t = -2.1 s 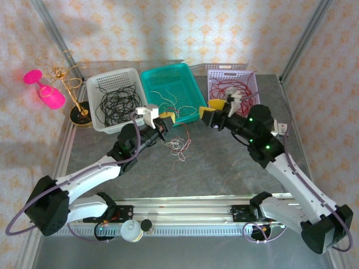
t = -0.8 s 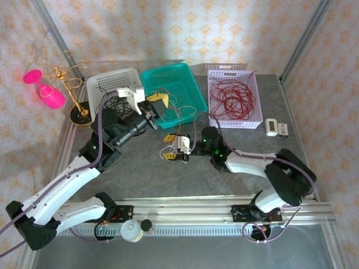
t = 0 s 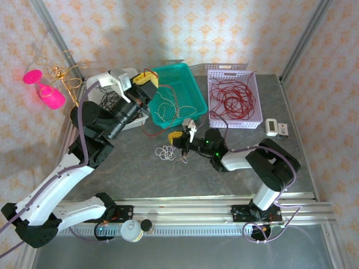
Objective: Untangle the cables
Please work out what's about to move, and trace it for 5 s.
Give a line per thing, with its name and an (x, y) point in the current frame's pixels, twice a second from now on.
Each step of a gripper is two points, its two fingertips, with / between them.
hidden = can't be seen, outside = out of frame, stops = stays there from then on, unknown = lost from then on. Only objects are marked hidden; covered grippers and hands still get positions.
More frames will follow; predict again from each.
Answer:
red cable: (162, 105) (165, 104) (169, 106) (171, 108) (187, 94) (227, 65) (229, 88) (228, 98) stops
robot's left gripper: (155, 73)/(155, 73) (156, 67)/(156, 67) (166, 77)/(166, 77) (168, 82)/(168, 82) (161, 88)/(175, 95) (156, 116)/(168, 121) (153, 122)/(165, 127) (157, 126)/(169, 130) (159, 127)/(171, 131) (157, 130)/(168, 132) (153, 135)/(164, 136)
robot's right gripper: (169, 137)/(169, 136) (179, 136)/(183, 129) (186, 119)/(192, 105) (177, 110)/(179, 104) (192, 94)/(192, 93) (244, 72)/(244, 73) (245, 85)/(245, 85) (238, 95)/(243, 97) (244, 88)/(253, 91) (238, 97)/(245, 99) (193, 148)/(200, 148)

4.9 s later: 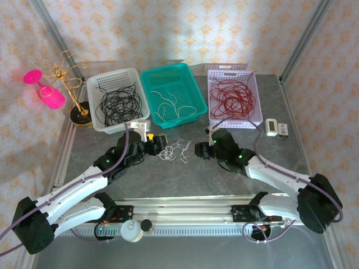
long white cable: (179, 150) (179, 150) (179, 148) (180, 143) (181, 142) (181, 142) (180, 141) (177, 138) (169, 130) stops
coiled white cable: (165, 152) (165, 152) (166, 152) (168, 152) (176, 154) (176, 155) (176, 154) (174, 154) (166, 151) stops
robot's left gripper: (153, 135)/(165, 136) (151, 135)/(163, 135) (151, 136)/(163, 137) (151, 136)/(163, 137) (160, 135)/(171, 137) (171, 134)/(179, 137) (178, 129)/(179, 130) (172, 123)/(172, 123) (164, 118)/(164, 118) stops
robot's right gripper: (196, 146)/(203, 146) (182, 147)/(188, 149) (186, 144)/(188, 145) (188, 133)/(188, 133) (185, 130)/(186, 130) (184, 131)/(184, 131) (184, 132)/(184, 132) (184, 131)/(185, 131) (188, 138)/(193, 137) (184, 132)/(192, 131) (176, 123)/(187, 116)

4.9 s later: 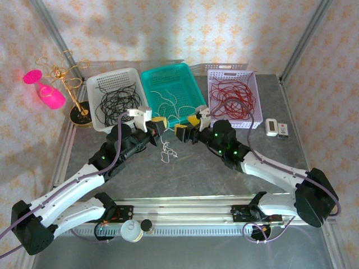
long white cable: (169, 131) (171, 129) (177, 127) (186, 145) (186, 141) (186, 141) (186, 141) (187, 140) (189, 138) stops
coiled white cable: (168, 152) (171, 152) (182, 144) (184, 149) (184, 148) (184, 147) (184, 147) (185, 147) (188, 148) (190, 149) (191, 152)
robot's left gripper: (165, 119)/(165, 119) (163, 115)/(163, 115) (152, 105)/(152, 105) (138, 91)/(138, 91) (153, 97)/(153, 97) (156, 109)/(156, 109) (157, 110)/(157, 110) (158, 110)/(158, 110) (167, 113)/(175, 117) (183, 119)/(191, 126) (194, 121)/(194, 121)
robot's right gripper: (176, 126)/(188, 118) (178, 117)/(187, 114) (191, 124)/(199, 123) (199, 136)/(210, 134) (206, 136)/(217, 135) (199, 141)/(209, 142) (201, 143)/(209, 143) (202, 140)/(202, 140) (201, 123)/(201, 123) (196, 122)/(197, 122) (196, 123)/(196, 123)

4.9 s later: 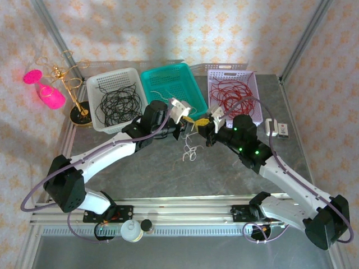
long white cable: (190, 138) (190, 128) (188, 122) (186, 123) (183, 122) (182, 122) (181, 121) (179, 119) (178, 114) (177, 109) (176, 107)
coiled white cable: (191, 153) (191, 147) (190, 145) (187, 140) (182, 149) (181, 153) (179, 158) (178, 161) (177, 157) (175, 153) (174, 152)
robot's left gripper: (192, 121)/(194, 123) (189, 112)/(189, 112) (187, 105)/(187, 105) (186, 105)/(186, 105) (184, 100)/(184, 100) (180, 93)/(180, 93) (180, 95)/(180, 95) (180, 96)/(180, 96) (173, 85)/(173, 85) (169, 80)/(169, 80) (171, 87)/(171, 87)
robot's right gripper: (196, 123)/(196, 123) (198, 122)/(205, 116) (186, 124)/(195, 119) (188, 111)/(197, 110) (180, 116)/(189, 116) (182, 134)/(191, 133) (192, 143)/(201, 137) (176, 140)/(184, 130) (172, 138)/(173, 137) (185, 139)/(194, 133) (194, 120)/(199, 116)

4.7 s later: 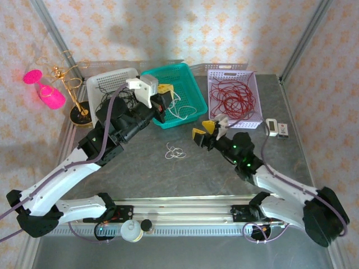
long white cable: (176, 107) (176, 108) (176, 109) (186, 103) (189, 98) (190, 98) (192, 98) (191, 102) (187, 105) (185, 111) (184, 116)
robot's left gripper: (171, 86)/(171, 86) (171, 88)/(171, 88) (171, 88)/(171, 88) (165, 96)/(165, 96) (157, 102)/(157, 102) (154, 107)/(154, 107) (157, 115)/(163, 117) (165, 121)/(179, 131) (159, 115)/(171, 121) (155, 112)/(164, 115) (164, 113)/(174, 118)
robot's right gripper: (194, 129)/(202, 123) (191, 113)/(194, 113) (184, 112)/(184, 112) (214, 91)/(214, 91) (229, 83)/(229, 83) (239, 80)/(239, 80) (232, 69)/(233, 69) (214, 73)/(214, 73) (209, 76)/(210, 76) (206, 80)/(206, 80) (200, 87)/(200, 86)

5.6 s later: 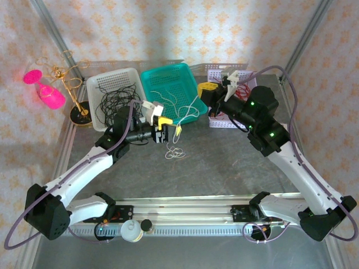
long white cable: (184, 118) (185, 119) (185, 114) (189, 108) (191, 116) (196, 124) (191, 120) (192, 120) (187, 112) (179, 104) (171, 96)
robot's left gripper: (172, 121)/(180, 127) (176, 128)/(184, 137) (182, 124)/(189, 131) (178, 124)/(181, 124) (166, 121)/(171, 119) (156, 116)/(166, 115) (174, 110)/(183, 122) (196, 119)/(196, 119) (191, 114)/(191, 114) (174, 81)/(175, 81) (172, 61)/(172, 61)
robot's right gripper: (199, 86)/(199, 86) (198, 86)/(199, 86) (196, 88)/(196, 87) (201, 86)/(202, 86) (215, 79)/(215, 79) (214, 78)/(214, 78) (208, 78)/(209, 78) (205, 76)/(206, 75) (206, 67)/(207, 67) (228, 49)/(243, 50) (221, 103)/(232, 104)

